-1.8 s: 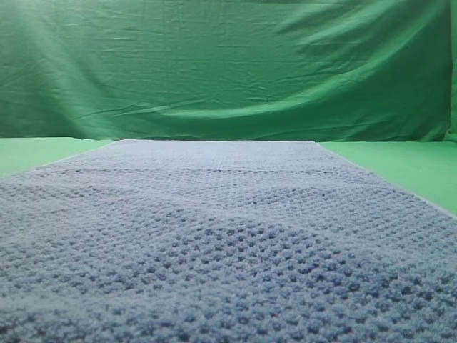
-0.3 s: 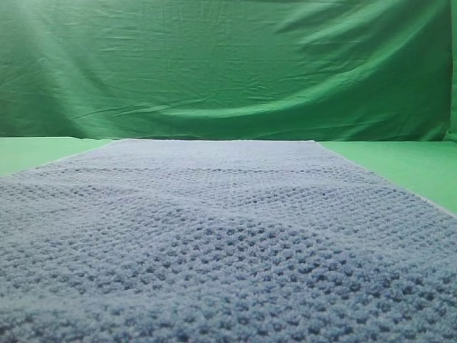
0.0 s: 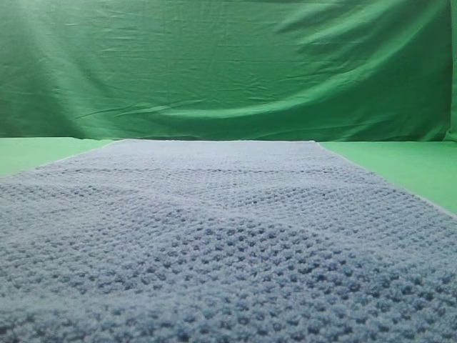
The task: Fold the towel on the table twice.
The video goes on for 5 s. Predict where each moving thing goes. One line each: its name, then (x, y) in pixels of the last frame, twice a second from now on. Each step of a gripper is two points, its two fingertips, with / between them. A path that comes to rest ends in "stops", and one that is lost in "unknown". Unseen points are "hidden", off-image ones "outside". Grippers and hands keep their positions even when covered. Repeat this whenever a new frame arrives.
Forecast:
blue knitted towel: (227, 237) (227, 237) (227, 237) (227, 237) (227, 237) (227, 237) (227, 237) (227, 237) (227, 237) (227, 236) (224, 207)
left gripper: outside outside outside outside outside (9, 122)/(58, 114) (1, 167)/(68, 160) (4, 169)/(67, 167) (16, 170)/(62, 171) (44, 166)/(57, 168) (54, 160)/(64, 162)
right gripper: outside outside outside outside (405, 89)/(456, 89) (335, 135)/(390, 134) (315, 168)/(390, 166) (316, 170)/(381, 169) (322, 171)/(364, 170) (333, 163)/(345, 160) (336, 154)/(346, 150)

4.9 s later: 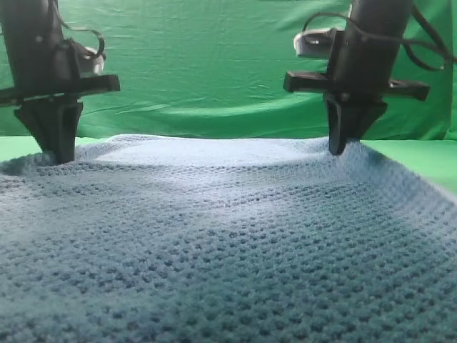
blue knitted towel: (227, 234) (214, 119) (211, 70) (214, 74) (218, 79) (225, 87) (225, 127) (229, 141) (231, 154) (230, 157) (232, 159)
left gripper: (54, 160)/(64, 162) outside outside outside outside outside outside outside (84, 119)/(91, 122) (87, 121)/(96, 123) outside
right gripper: (336, 154)/(346, 150) outside outside outside outside outside outside outside (349, 113)/(358, 110) (352, 126)/(361, 122) outside

